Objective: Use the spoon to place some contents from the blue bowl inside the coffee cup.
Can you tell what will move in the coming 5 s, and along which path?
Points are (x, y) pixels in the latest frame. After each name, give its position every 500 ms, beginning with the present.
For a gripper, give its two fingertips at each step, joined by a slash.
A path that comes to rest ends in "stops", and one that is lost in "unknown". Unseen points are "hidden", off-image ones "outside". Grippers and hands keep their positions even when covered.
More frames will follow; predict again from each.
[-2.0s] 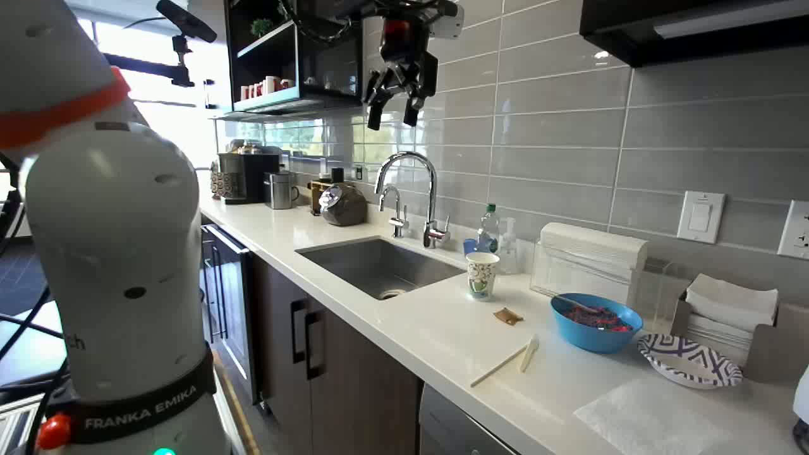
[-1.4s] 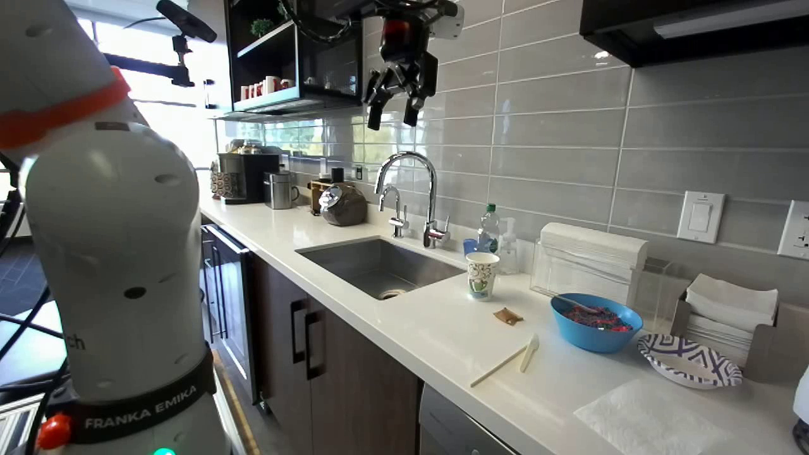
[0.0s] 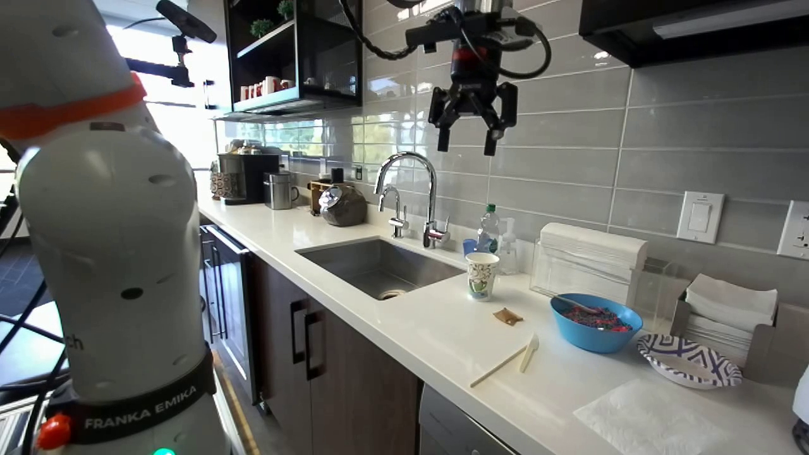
gripper: (489, 155)/(445, 151) (532, 194)/(483, 189) (540, 205)/(491, 199) (565, 221)/(517, 215) (597, 258)/(547, 251) (609, 281)/(560, 272) (612, 293)/(562, 283) (619, 315)/(570, 302) (623, 316)/(576, 303) (625, 324)/(586, 313) (620, 330)/(594, 322)

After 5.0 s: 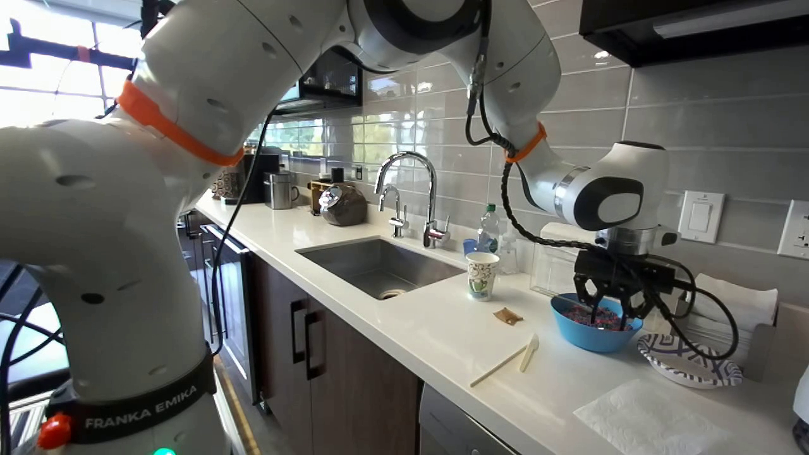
metal spoon: (604, 321) (604, 321) (603, 321) (601, 320) (598, 319) (597, 319) (597, 318) (597, 308) (592, 291) (583, 276) (556, 260)
gripper: (620, 330)/(594, 322) (618, 331)/(595, 325) (609, 334)/(597, 331) (602, 333)/(597, 332) (598, 330)/(593, 329) (598, 331)/(592, 329) (600, 328)/(594, 326) (600, 314)/(595, 312) (600, 297)/(595, 295) (588, 282)/(583, 280) (561, 265)/(556, 264)

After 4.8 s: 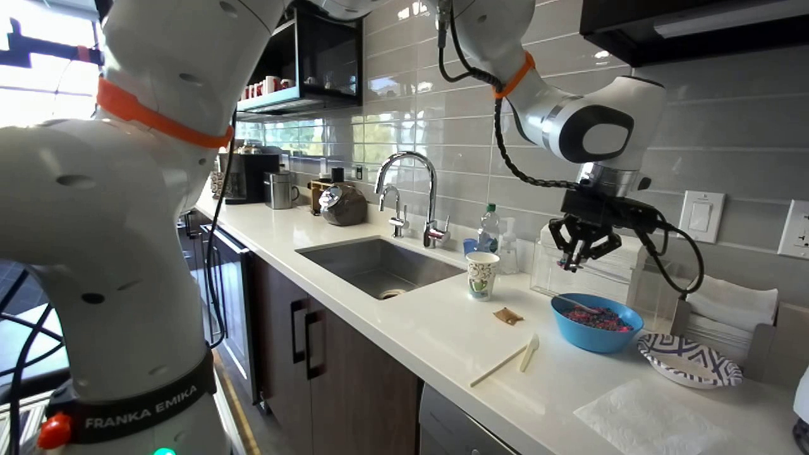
metal spoon: (568, 265) (538, 252) (514, 244) (499, 246) (492, 248) (489, 251) (487, 253) (486, 253) stops
gripper: (573, 271)/(568, 270) (543, 257)/(538, 256) (517, 248)/(513, 247) (501, 248)/(497, 247) (493, 252)/(490, 251) (490, 254)/(486, 254) (489, 254)/(485, 253) (488, 253)/(484, 253) (485, 253)/(482, 253) (484, 248)/(480, 248) (487, 244)/(483, 245)

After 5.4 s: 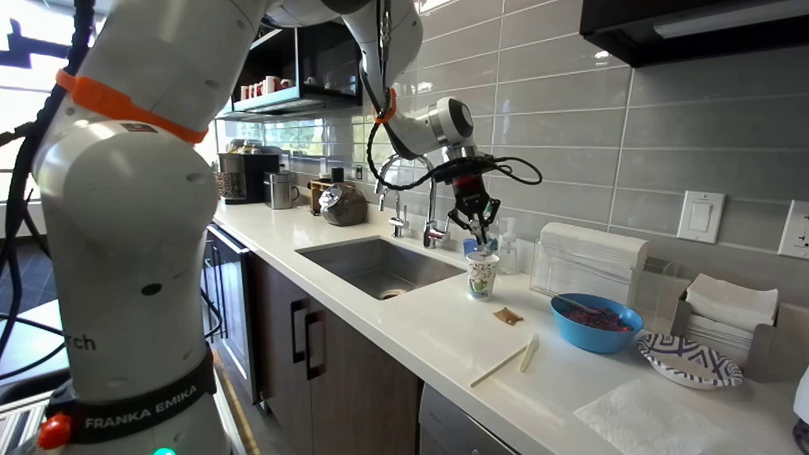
metal spoon: (484, 245) (484, 244) (485, 243) (486, 242) (475, 239) (507, 233) (538, 245) (564, 260) (589, 271) (615, 283) (641, 300)
gripper: (486, 243)/(482, 243) (485, 240)/(482, 241) (488, 239)/(484, 241) (489, 238)/(486, 240) (477, 238)/(474, 239) (506, 226)/(502, 226) (541, 244)/(537, 243) (560, 264)/(555, 263) (587, 275)/(583, 274) (617, 290)/(613, 288) (638, 303)/(634, 301)

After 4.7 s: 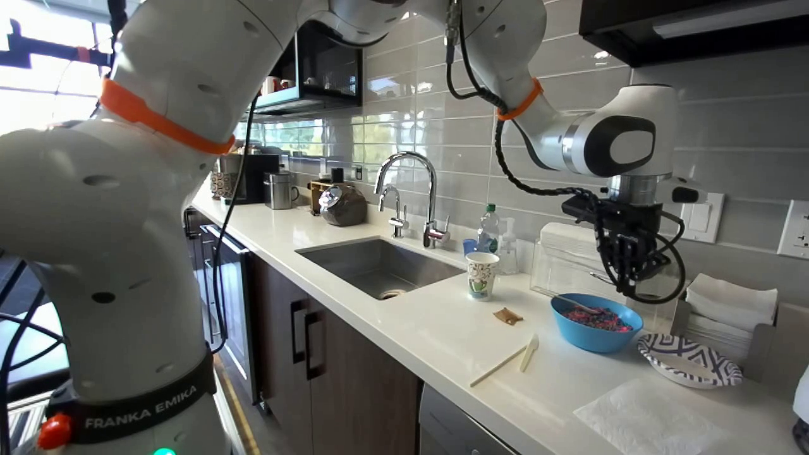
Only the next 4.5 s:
metal spoon: (627, 289) (653, 310) (687, 352) (699, 383) (699, 394) (707, 426) (721, 442) stops
gripper: (627, 294)/(623, 292) (650, 312)/(646, 309) (679, 351)/(678, 348) (686, 385)/(686, 382) (684, 390)/(685, 387) (700, 429)/(702, 426) outside/(728, 454) (724, 447)/(735, 434) (728, 408)/(719, 376) (726, 393)/(692, 355)

